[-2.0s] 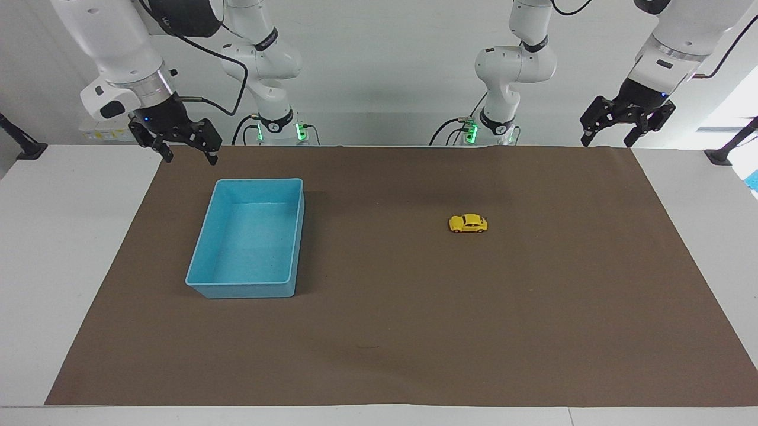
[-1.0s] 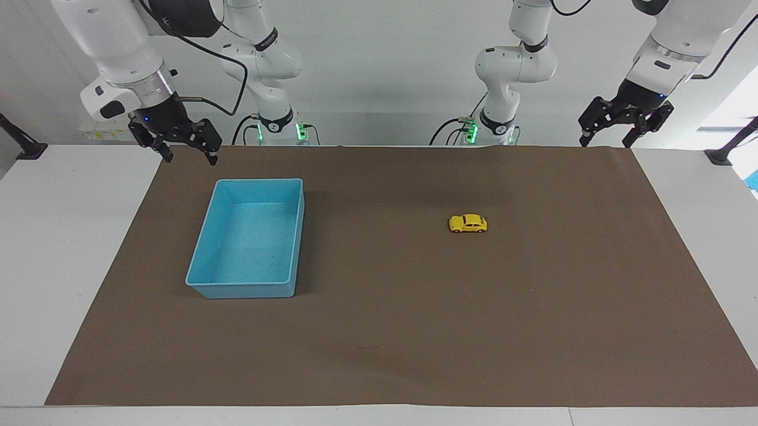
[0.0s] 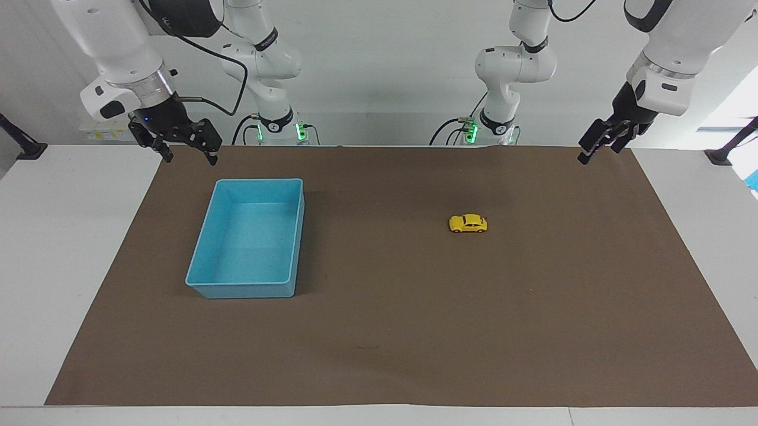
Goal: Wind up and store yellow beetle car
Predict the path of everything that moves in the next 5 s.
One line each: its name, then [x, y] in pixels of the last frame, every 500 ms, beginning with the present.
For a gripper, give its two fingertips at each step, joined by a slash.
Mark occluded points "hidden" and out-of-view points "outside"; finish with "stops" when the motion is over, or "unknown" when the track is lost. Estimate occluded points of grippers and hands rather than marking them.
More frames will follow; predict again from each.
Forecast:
robot's left gripper: [585, 161]/[616, 150] [573, 178]/[583, 153] [570, 199]/[561, 169] [570, 211]/[549, 183] [565, 227]/[536, 203] [526, 246]/[501, 223] [487, 241]/[468, 217] [461, 225]/[452, 200] [466, 225]/[455, 201] [475, 230]/[462, 206] [471, 229]/[463, 214]

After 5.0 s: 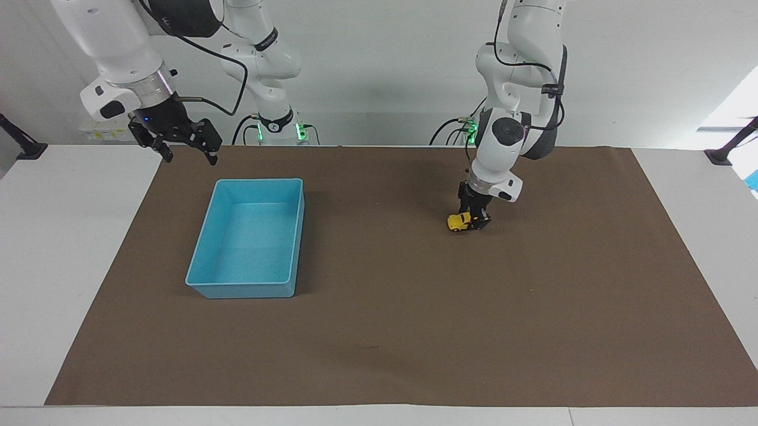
yellow beetle toy car: [465, 221] [485, 221] [496, 220] [474, 225] [399, 240] [334, 253] [322, 256] stops
robot's left gripper: [471, 230]/[463, 214] [489, 229]/[483, 217] [505, 228]/[499, 217] [513, 230]/[499, 207] [525, 226]/[508, 199] [545, 221]/[523, 194] [567, 208]/[539, 181] [581, 202]/[559, 176] [568, 200]/[564, 176] [572, 199]/[572, 176] [568, 194]/[585, 179]
robot's right gripper: [171, 159]/[212, 162] [171, 159]/[212, 162] [171, 159]/[212, 162] [171, 159]/[212, 162] [171, 159]/[212, 162] [169, 157]/[211, 160] [171, 157]/[212, 160] [183, 164]/[224, 166] [192, 176]/[232, 183] [226, 186]/[258, 204] [267, 204]/[287, 230]

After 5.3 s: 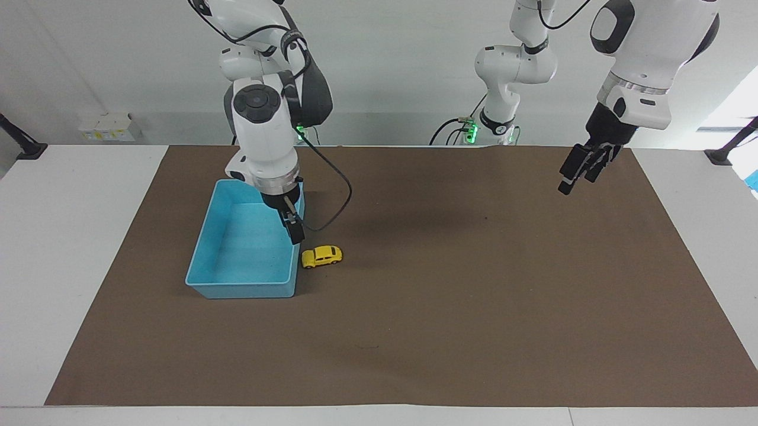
yellow beetle toy car: [322, 256] [322, 256] [322, 256] [322, 254] [323, 245] [320, 233] [302, 222] [273, 221] [247, 227] [244, 230] [254, 233]
robot's left gripper: [566, 191]/[590, 180] [553, 175]/[589, 173] [574, 159]/[612, 159] [586, 146]/[626, 147] [586, 154]/[626, 155] stops
robot's right gripper: [283, 212]/[295, 241] [308, 230]/[314, 260] [320, 246]/[324, 273] [328, 246]/[332, 265] [335, 234]/[338, 249] [332, 221]/[336, 236] [311, 204]/[323, 216] [269, 204]/[286, 212] [239, 214]/[258, 217] [237, 217]/[255, 217] [246, 221]/[263, 221]

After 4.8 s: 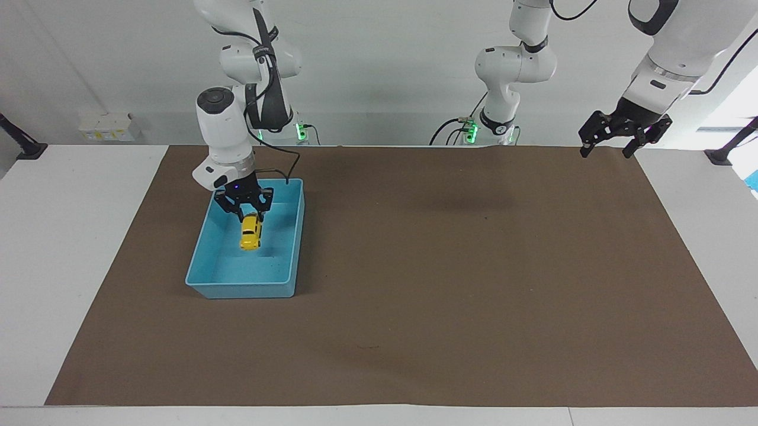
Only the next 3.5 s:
robot's right gripper: [243, 220]/[260, 220] [252, 225]/[269, 224] [255, 226]/[272, 225] [236, 220]/[270, 218] [197, 203]/[235, 205] [180, 173]/[220, 177] [177, 146]/[218, 150] [178, 150]/[219, 154]

